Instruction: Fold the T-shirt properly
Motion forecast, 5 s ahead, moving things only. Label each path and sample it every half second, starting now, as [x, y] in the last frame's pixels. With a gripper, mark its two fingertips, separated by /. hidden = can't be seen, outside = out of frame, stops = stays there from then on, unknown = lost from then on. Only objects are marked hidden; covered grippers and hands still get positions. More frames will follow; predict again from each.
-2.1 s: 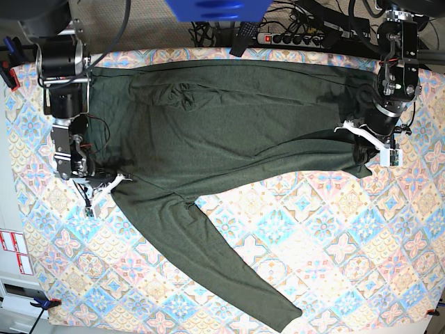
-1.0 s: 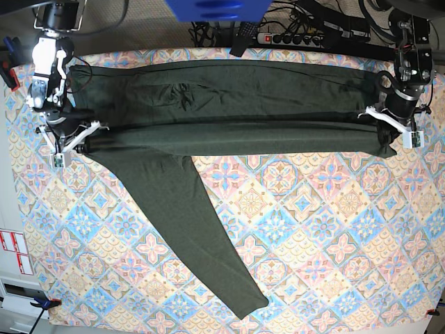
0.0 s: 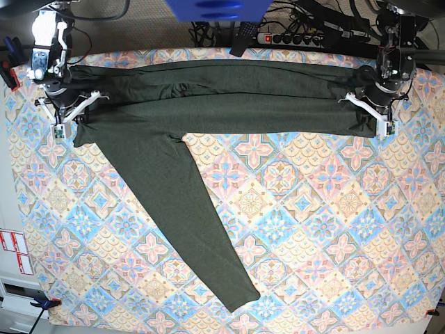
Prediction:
dark green long-sleeved shirt: [207, 120] [208, 120] [207, 120] [207, 120] [207, 120] [208, 120] [209, 119] [209, 116] [212, 112] stops
robot's left gripper: [358, 116]/[357, 116] [371, 108]/[356, 109] [380, 127]/[358, 130] [380, 124]/[358, 127] [379, 124]/[357, 127] [378, 121]/[356, 124] [378, 120]/[356, 123] [378, 121]/[356, 123] [378, 121]/[355, 123] [376, 119]/[354, 122] [376, 116]/[354, 118]
robot's right gripper: [87, 113]/[87, 113] [90, 116]/[80, 116] [127, 172]/[116, 175] [123, 181]/[113, 184] [142, 187]/[126, 191] [151, 181]/[135, 184] [145, 182]/[144, 183] [147, 149]/[146, 150] [169, 90]/[168, 90] [198, 80]/[194, 84] [183, 111]/[168, 121]

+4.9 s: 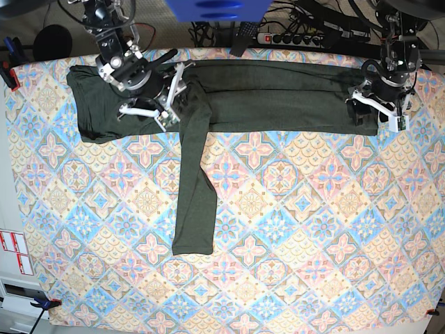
dark green long-sleeved shirt: [213, 111] [213, 111] [213, 111] [213, 111] [213, 111] [214, 109] [217, 103] [219, 100] stops
robot's left gripper: [376, 116]/[354, 119] [376, 116]/[354, 119] [372, 114]/[350, 118] [372, 114]/[350, 118] [372, 114]/[350, 118] [372, 114]/[350, 118] [372, 119]/[351, 123] [372, 118]/[350, 122] [372, 119]/[351, 123] [384, 122]/[362, 125] [400, 111]/[378, 108]
robot's right gripper: [182, 97]/[168, 107] [191, 172]/[176, 180] [178, 198]/[164, 204] [197, 187]/[184, 192] [193, 190]/[188, 192] [204, 188]/[203, 188] [252, 161]/[251, 162] [299, 114]/[299, 115] [314, 105]/[311, 114] [261, 139]/[253, 149] [247, 141]/[239, 150]

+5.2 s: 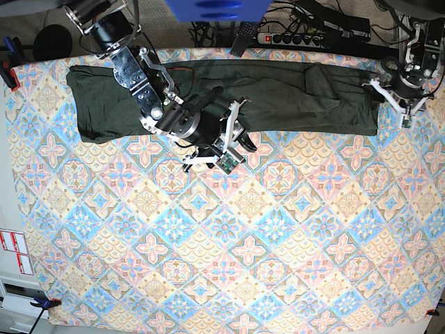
dark green long-sleeved shirt: [220, 99] [220, 99] [220, 99] [222, 99] [227, 102] [214, 102] [207, 101] [205, 101] stops
robot's left gripper: [391, 106]/[369, 101] [379, 99]/[358, 94] [357, 98]/[351, 97] [366, 115]/[363, 115] [374, 119]/[372, 119] [305, 115]/[302, 115] [266, 108]/[264, 108] [242, 100]/[239, 100] [278, 108]/[261, 101] [279, 106]/[263, 101] [235, 89]/[221, 81]
robot's right gripper: [247, 141]/[239, 150] [247, 141]/[239, 150] [247, 141]/[238, 150] [214, 145]/[204, 153] [178, 148]/[167, 154] [155, 150]/[144, 154] [126, 152]/[115, 154] [122, 151]/[111, 154] stops

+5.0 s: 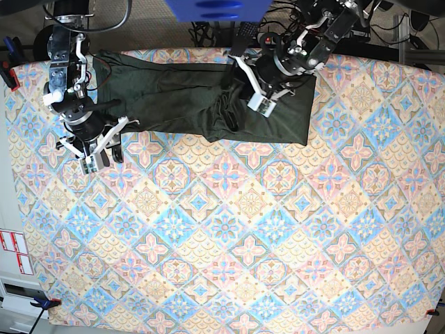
dark green long-sleeved shirt: [204, 101] [204, 101] [204, 101] [204, 101] [205, 101] [208, 102] [211, 104] [205, 107] [190, 115] [200, 116] [222, 113]
robot's left gripper: [235, 89]/[221, 81] [266, 104]/[251, 96] [309, 109]/[293, 104] [309, 110]/[293, 105] [310, 108]/[295, 103] [310, 108]/[295, 103] [310, 109]/[295, 104] [311, 116]/[296, 111] [307, 122]/[291, 118] [313, 125]/[297, 121] [321, 120]/[305, 116]
robot's right gripper: [121, 151]/[110, 154] [115, 132]/[104, 136] [96, 112]/[83, 114] [104, 98]/[87, 97] [129, 94]/[113, 92] [154, 88]/[138, 89] [167, 100]/[157, 100] [139, 112]/[137, 112] [122, 140]/[120, 139] [154, 135]/[152, 135] [204, 121]/[202, 122]

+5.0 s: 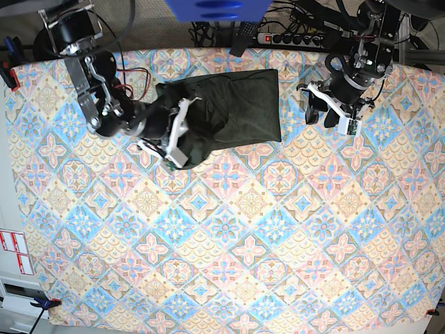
dark green long-sleeved shirt: [222, 113] [229, 111] stops
robot's left gripper: [321, 120]/[305, 116] [328, 116]/[313, 113] [328, 116]/[313, 113] [325, 120]/[309, 117] [326, 120]/[310, 117] [326, 120]/[310, 117] [326, 120]/[310, 117] [327, 117]/[312, 114] [326, 125]/[310, 122] [240, 125]/[226, 114] [229, 119]/[215, 108]
robot's right gripper: [204, 121]/[202, 122] [233, 117]/[231, 121] [204, 137]/[196, 145] [186, 124]/[178, 131] [183, 119]/[171, 127] [178, 121]/[176, 122] [214, 92]/[213, 94] [225, 93]/[223, 99] [173, 149]/[169, 152] [150, 138]/[146, 141] [139, 144]/[135, 147]

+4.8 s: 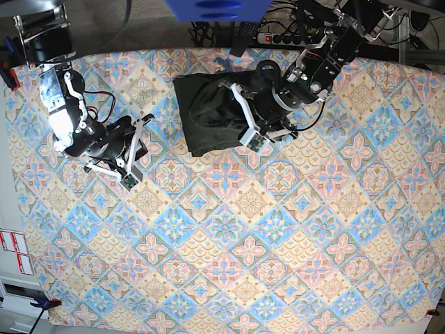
dark green long-sleeved shirt: [232, 112] [232, 112] [232, 112] [232, 112] [232, 112] [232, 112] [232, 112] [232, 111] [241, 112] stops
robot's left gripper: [237, 129]/[222, 118] [227, 115]/[220, 109] [250, 113]/[249, 113] [232, 125]/[214, 112] [221, 121]/[195, 101] [203, 117]/[180, 97] [203, 105]/[202, 104] [248, 96]/[247, 96] [296, 97]/[294, 97] [293, 76]/[281, 75] [295, 70]/[275, 69]
robot's right gripper: [140, 142]/[136, 145] [139, 144]/[135, 147] [139, 144]/[135, 147] [139, 145]/[135, 148] [139, 145]/[135, 148] [139, 145]/[135, 148] [139, 145]/[135, 148] [139, 144]/[135, 147] [144, 141]/[139, 144] [187, 126]/[181, 133] [234, 121]/[231, 130]

